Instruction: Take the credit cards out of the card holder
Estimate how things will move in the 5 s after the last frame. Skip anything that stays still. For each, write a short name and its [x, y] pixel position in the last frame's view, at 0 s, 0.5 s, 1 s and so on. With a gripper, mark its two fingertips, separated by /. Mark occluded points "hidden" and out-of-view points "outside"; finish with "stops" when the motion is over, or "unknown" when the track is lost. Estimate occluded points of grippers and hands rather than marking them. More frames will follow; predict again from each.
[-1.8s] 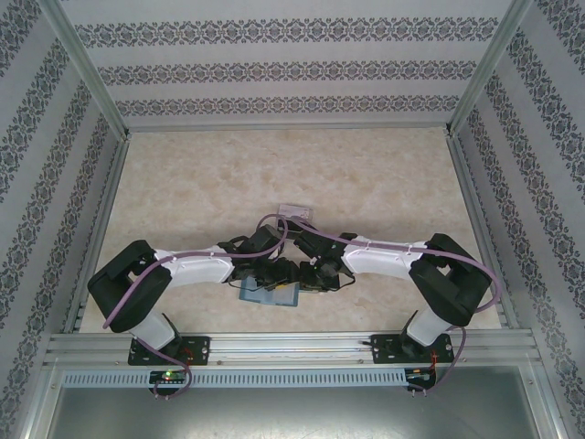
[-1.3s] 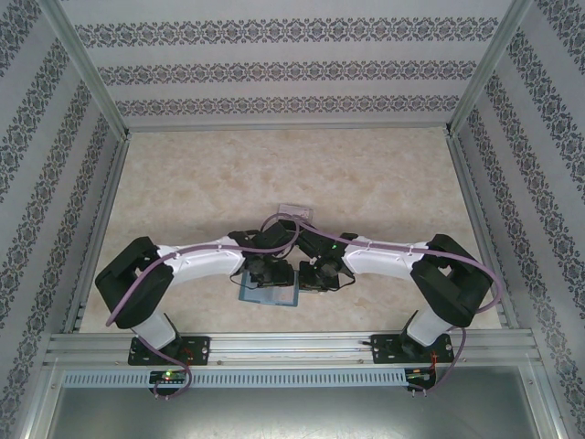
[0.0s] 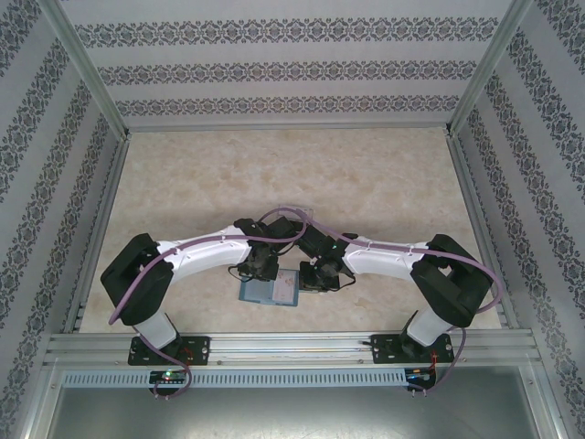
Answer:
robot's left gripper: [258, 275]/[264, 276] [245, 277]/[254, 280] [270, 276]/[278, 276] [274, 284]/[282, 284] [289, 286]/[296, 285] [275, 284]/[287, 284] [262, 278]/[273, 280] [265, 279]/[267, 279] [253, 288]/[259, 290] [241, 288]/[254, 293] [247, 289]/[252, 291]

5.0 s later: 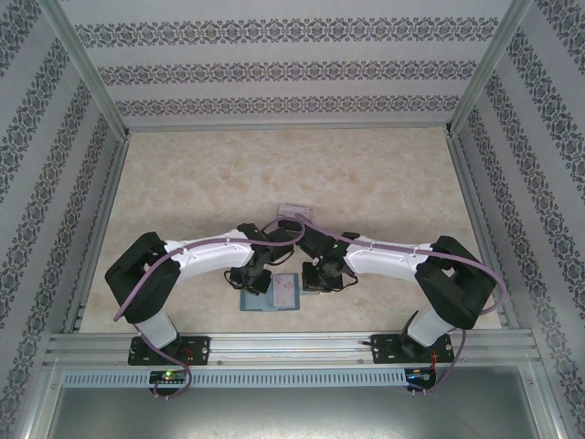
robot's left gripper: [247, 289]/[252, 291] [256, 284]/[260, 285] [259, 286]/[264, 287] [276, 287]/[281, 288] [273, 290]/[277, 290] [271, 290]/[276, 291] [266, 290]/[271, 291] [268, 289]/[275, 289] [269, 290]/[274, 289] [274, 287]/[276, 287] [268, 284]/[269, 284]
robot's right gripper: [309, 288]/[314, 289] [304, 285]/[309, 285] [290, 284]/[291, 284] [291, 286]/[292, 286] [292, 286]/[294, 287] [294, 289]/[299, 290] stops

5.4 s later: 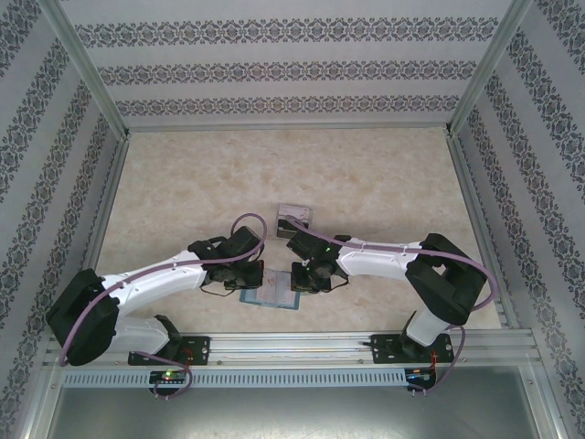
robot's left gripper: [258, 281]/[259, 281] [263, 284]/[264, 284] [264, 284]/[265, 284] [256, 278]/[257, 278] [260, 281]/[263, 281] [267, 283]/[268, 283] [271, 272]/[272, 272] [275, 262]/[275, 263] [285, 232]/[285, 233] [293, 213]/[293, 214] [294, 211]/[294, 212]
robot's right gripper: [296, 289]/[300, 290] [289, 283]/[293, 284] [284, 289]/[288, 290] [286, 289]/[290, 290] [286, 289]/[290, 290] [286, 289]/[290, 290] [298, 278]/[303, 278] [329, 263]/[333, 264] [342, 267]/[347, 268] stops

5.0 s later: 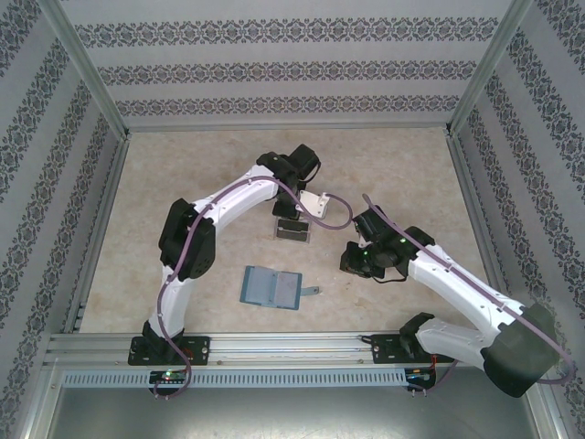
robot's left gripper: [294, 211]/[294, 212] [298, 201]/[295, 212] [294, 183]/[298, 197] [272, 216]/[282, 221] [273, 261]/[281, 260] [293, 280]/[300, 279] [295, 288]/[303, 286] [277, 284]/[290, 284] [264, 278]/[278, 280] [260, 281]/[262, 281] [249, 287]/[256, 290]
robot's right gripper: [344, 267]/[348, 268] [343, 266]/[347, 268] [338, 267]/[342, 268] [315, 273]/[319, 274] [304, 282]/[306, 283] [312, 292]/[314, 292] stops

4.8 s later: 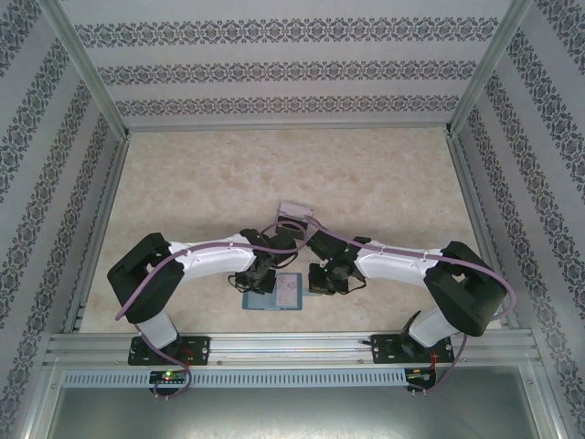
robot's left gripper: [253, 288]/[258, 289] [247, 282]/[255, 285] [279, 278]/[285, 279] [282, 290]/[285, 290] [281, 291]/[283, 291] [280, 291]/[283, 291] [277, 290]/[282, 290] [273, 288]/[277, 288] stops
robot's right gripper: [314, 291]/[316, 291] [315, 289]/[318, 289] [313, 286]/[316, 287] [307, 283]/[310, 283] [298, 282]/[301, 283] [293, 284]/[298, 285] [293, 283]/[298, 285] [292, 283]/[298, 285] [296, 285]/[302, 287] [298, 287]/[302, 288] [299, 289]/[302, 290]

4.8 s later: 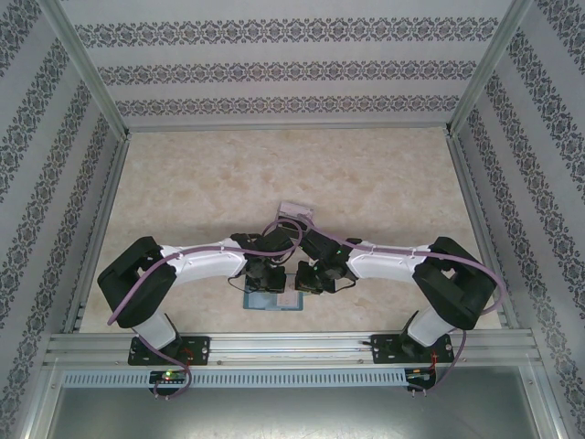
pink credit card: [288, 291] [288, 291] [288, 291] [287, 291] [284, 291] [284, 291] [283, 291] [282, 291] [280, 289] [272, 289] [269, 288]
robot's left gripper: [273, 289]/[279, 290] [268, 288]/[273, 289] [274, 288]/[280, 288] [280, 288]/[285, 288] [276, 289]/[281, 289] [272, 285]/[279, 286] [270, 287]/[277, 287] [274, 287]/[279, 286] [275, 284]/[277, 284] [268, 284]/[269, 284] [271, 278]/[272, 278]

